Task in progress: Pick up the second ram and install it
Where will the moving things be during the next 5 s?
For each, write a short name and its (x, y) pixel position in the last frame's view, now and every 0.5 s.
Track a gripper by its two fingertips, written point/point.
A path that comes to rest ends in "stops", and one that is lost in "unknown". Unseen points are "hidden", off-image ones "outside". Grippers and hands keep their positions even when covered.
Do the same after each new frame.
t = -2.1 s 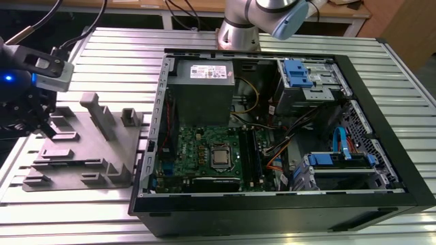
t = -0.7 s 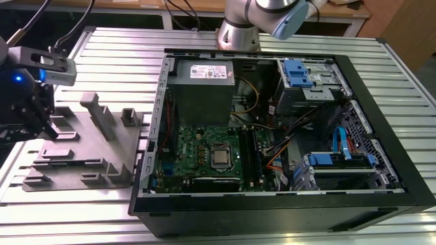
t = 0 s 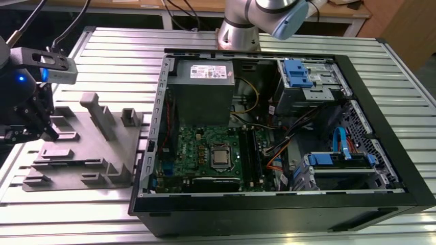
gripper: (55, 146)/(55, 146) (56, 146)/(56, 146) (57, 147)/(57, 147) (56, 150)/(56, 150) (58, 154)/(58, 154) (60, 156)/(60, 156) (62, 158)/(62, 158) (63, 159)/(63, 159) (63, 161)/(63, 161) (65, 163)/(65, 163) (66, 164)/(66, 164)

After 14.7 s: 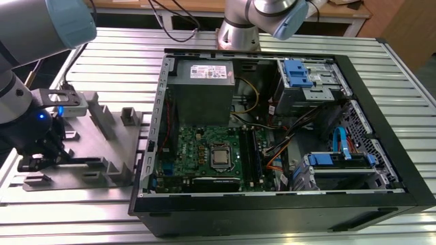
dark RAM stick: (67, 161) (65, 159) (61, 155) (55, 149) (50, 142) (44, 137) (38, 129) (32, 123) (27, 117) (21, 111) (16, 105)
gripper: (68, 166)/(68, 166) (66, 164)/(66, 164) (61, 160)/(61, 160) (55, 154)/(55, 154) (48, 149)/(48, 149) (41, 143)/(41, 143) (34, 136)/(34, 136) (26, 129)/(26, 129) (20, 123)/(20, 123) (13, 117)/(13, 117) (5, 111)/(5, 111)

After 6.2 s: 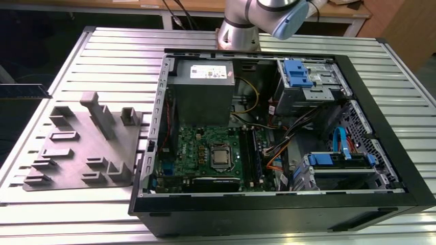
dark RAM stick: (3, 91) (5, 91) (7, 91) (13, 91) (22, 91) (30, 92) (39, 92) (50, 92) (60, 92) (71, 92) (83, 93)
gripper: outside outside outside (5, 99)/(5, 99) (15, 99)/(15, 99) (26, 99)/(26, 99) (36, 99)/(36, 99) (46, 99)/(46, 99) (57, 99)/(57, 99) (69, 99)/(69, 99) (80, 99)/(80, 99)

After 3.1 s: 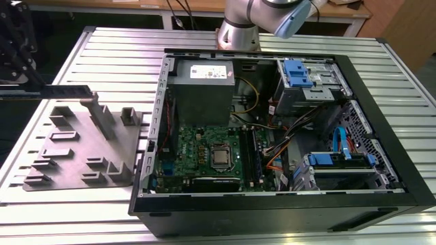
dark RAM stick: (41, 92) (52, 92) (62, 92) (73, 92) (85, 93) (99, 93) (110, 93) (124, 94) (138, 94) (149, 94) (164, 94)
gripper: (38, 99)/(38, 99) (49, 99)/(49, 99) (60, 99)/(60, 99) (71, 99)/(71, 99) (82, 99)/(82, 99) (95, 99)/(95, 99) (107, 99)/(107, 99) (120, 99)/(120, 99) (133, 99)/(133, 99) (147, 99)/(147, 99) (161, 99)/(161, 99)

